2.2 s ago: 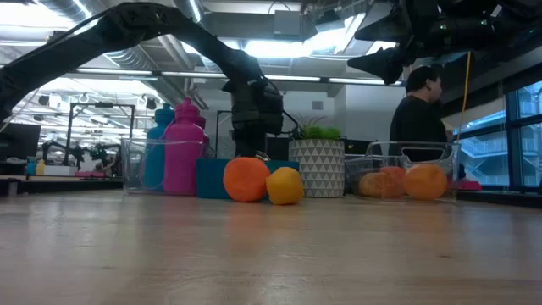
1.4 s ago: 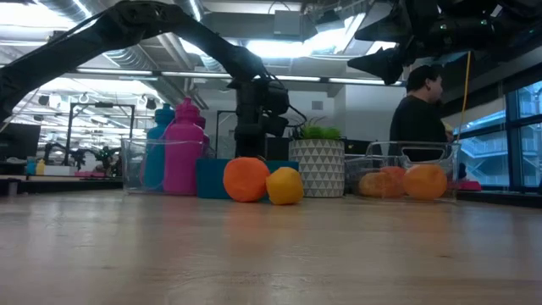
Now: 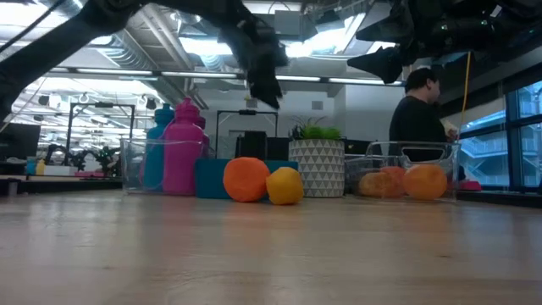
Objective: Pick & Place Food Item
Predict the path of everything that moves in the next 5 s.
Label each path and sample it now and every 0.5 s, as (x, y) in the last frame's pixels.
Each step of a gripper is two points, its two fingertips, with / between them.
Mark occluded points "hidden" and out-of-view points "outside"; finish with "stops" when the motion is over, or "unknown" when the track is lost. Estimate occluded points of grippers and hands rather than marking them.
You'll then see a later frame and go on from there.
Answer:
yellow lemon: (285, 186) (285, 186) (285, 186) (285, 186) (285, 186) (285, 186) (288, 186) (290, 186) (294, 164) (310, 95) (348, 64)
robot's left gripper: (276, 112)/(278, 102) (268, 59)/(268, 47) (232, 58)/(231, 47) (218, 69)/(215, 54) (217, 72)/(214, 56) (201, 54)/(194, 39) (193, 45)/(186, 30) (193, 46)/(186, 30) (193, 47)/(186, 31) (196, 64)/(193, 51) (199, 66)/(196, 53)
robot's right gripper: (354, 36)/(346, 63) (348, 44)/(346, 70) (339, 48)/(330, 79) (325, 116)/(318, 121) (314, 149)/(291, 135) (300, 175)/(270, 155) (297, 203)/(267, 180) (298, 202)/(281, 188) (303, 197)/(288, 185) (299, 103)/(293, 98) (341, 59)/(343, 57)

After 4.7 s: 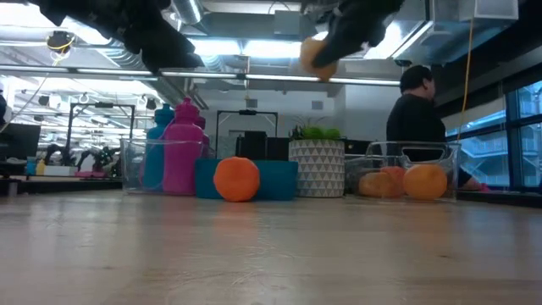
yellow lemon: (319, 58) (367, 69) (380, 108) (385, 136) (386, 154) (384, 160) (383, 164) (394, 185) stops
robot's left gripper: (199, 64)/(196, 51) (199, 66)/(196, 53) (198, 67)/(195, 54) (198, 67)/(195, 54) (199, 68)/(196, 55) (202, 80)/(199, 69) (204, 81)/(201, 69) (204, 81)/(201, 69) (204, 81)/(201, 69) (200, 64)/(197, 55) (189, 61)/(186, 50)
robot's right gripper: (310, 70)/(308, 67) (358, 76)/(361, 72) (377, 118)/(378, 115) (382, 142)/(383, 141) (378, 167)/(378, 167) (378, 174)/(378, 175) (379, 174)/(380, 176) (376, 169)/(376, 171) (363, 146)/(366, 147) (339, 67)/(347, 75) (349, 19)/(342, 42)

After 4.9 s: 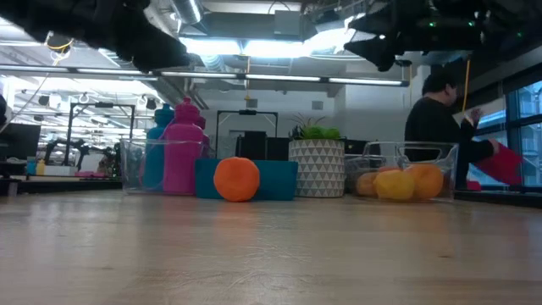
orange fruit: (236, 179) (236, 179) (236, 179) (236, 179) (236, 179) (236, 179) (232, 179) (228, 179) stops
robot's left gripper: (191, 61)/(188, 51) (183, 73)/(180, 58) (181, 57)/(170, 32) (171, 73)/(161, 54) (173, 119)/(168, 110) (174, 119)/(169, 110) (174, 119)/(170, 111) (175, 119)/(171, 110) (173, 129)/(171, 122) (180, 140)/(177, 132) (197, 162)/(196, 156)
robot's right gripper: (346, 27)/(343, 47) (340, 15)/(329, 42) (325, 25)/(317, 49) (305, 60)/(299, 80) (270, 134)/(266, 130) (269, 161)/(248, 135) (261, 152)/(236, 124) (248, 184)/(220, 156) (242, 184)/(212, 155) (244, 184)/(216, 156) (244, 185)/(217, 157)

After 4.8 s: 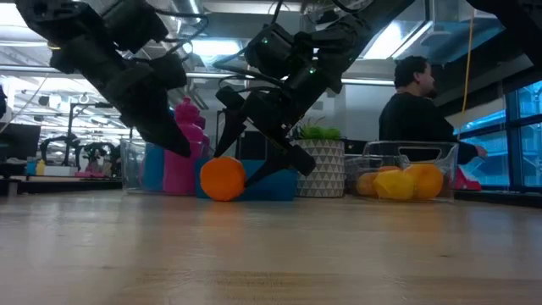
orange fruit: (223, 179) (226, 179) (229, 179) (232, 179) (245, 165) (280, 117) (330, 81) (375, 105) (395, 143) (402, 163) (405, 176)
robot's left gripper: (189, 155)/(188, 149) (205, 174)/(205, 169) (212, 172)/(212, 165) (212, 171)/(211, 163) (213, 148)/(208, 132) (205, 89)/(196, 71) (197, 75)/(187, 56) stops
robot's right gripper: (244, 185)/(217, 157) (245, 185)/(217, 157) (247, 187)/(220, 161) (245, 189)/(226, 170) (264, 181)/(243, 165) (283, 115)/(270, 103) (335, 76)/(331, 70) (375, 100)/(374, 95) (394, 142)/(395, 136) (403, 175)/(404, 167) (401, 183)/(401, 172)

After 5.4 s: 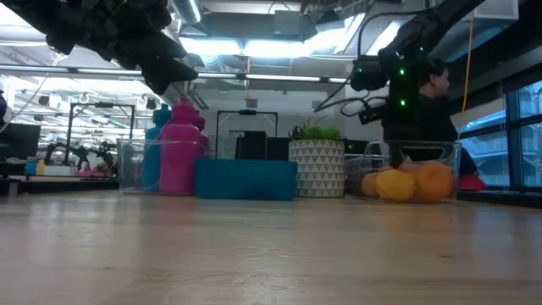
robot's left gripper: (197, 75)/(186, 56) (190, 66)/(178, 46) (156, 36)/(141, 14) (136, 39)/(120, 18) (124, 68)/(105, 48) (83, 58)/(39, 24) outside outside outside outside outside
robot's right gripper: (393, 170)/(393, 160) (341, 96)/(345, 100) (294, 6)/(282, 31) outside/(224, 25) outside/(216, 12) outside/(216, 14) outside outside outside outside outside

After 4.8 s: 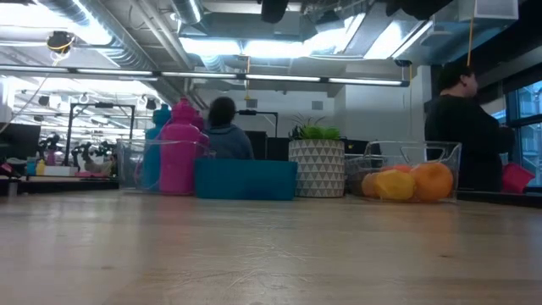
blue tuna can: hidden hidden hidden hidden (6, 199) (16, 200) (25, 200) (34, 199) (44, 192) (59, 170) (75, 165)
robot's left gripper: outside outside outside outside outside outside outside outside outside outside (30, 145)/(30, 145)

